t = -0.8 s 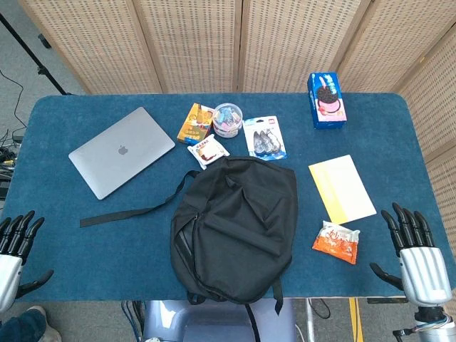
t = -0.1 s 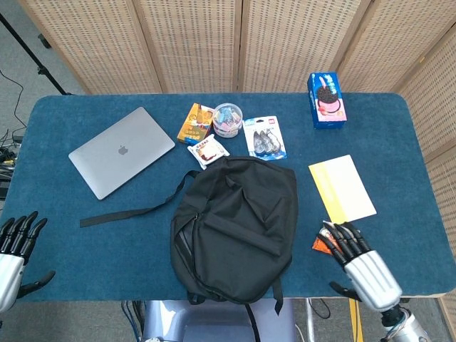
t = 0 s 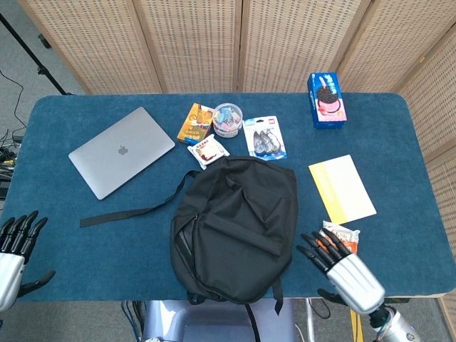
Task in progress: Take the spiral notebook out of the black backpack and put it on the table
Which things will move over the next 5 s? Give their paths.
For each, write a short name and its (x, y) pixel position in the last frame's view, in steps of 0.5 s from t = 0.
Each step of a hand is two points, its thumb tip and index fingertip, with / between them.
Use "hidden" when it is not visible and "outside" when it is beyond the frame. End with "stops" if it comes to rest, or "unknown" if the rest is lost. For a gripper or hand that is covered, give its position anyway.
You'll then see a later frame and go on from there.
left robot hand: (55, 271)/(47, 218) (50, 267)/(40, 213) (50, 266)/(40, 212) (49, 266)/(38, 212) (51, 266)/(42, 212) (77, 268)/(79, 215) (128, 273)/(144, 232) (171, 280)/(192, 253) (197, 278)/(218, 256) (215, 274)/(234, 254) (227, 269)/(245, 251)
right robot hand: (318, 291)/(297, 247) (269, 316)/(232, 289) (248, 308)/(217, 286) (236, 299)/(217, 285) (232, 282)/(220, 269) (242, 249)/(232, 230) (249, 225)/(240, 203) (243, 224)/(233, 203) (236, 226)/(225, 206) (233, 229)/(220, 209) (229, 236)/(214, 215)

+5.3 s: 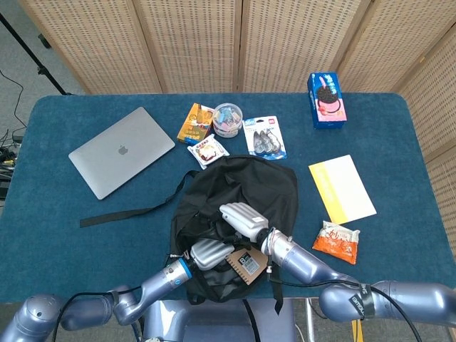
brown spiral notebook: (238, 244) (240, 241) (241, 239) (238, 234) (234, 233) (234, 234) (233, 236) (224, 228) (198, 204) (149, 177) (132, 192)
left robot hand: (231, 266)/(249, 248) (234, 264)/(254, 247) (235, 262)/(257, 247) (232, 258)/(253, 242) (224, 255)/(244, 243) (217, 256)/(238, 242) (212, 255)/(234, 238) (196, 244)/(216, 221) (171, 221)/(186, 195) (135, 195)/(150, 175) (106, 201)/(111, 162)
right robot hand: (227, 239)/(210, 217) (229, 235)/(213, 214) (231, 234)/(214, 212) (229, 234)/(213, 212) (238, 219)/(227, 198) (250, 212)/(241, 192) (256, 210)/(248, 190) (265, 209)/(258, 192) (273, 216)/(266, 200) (274, 227)/(266, 209) (289, 238)/(273, 203)

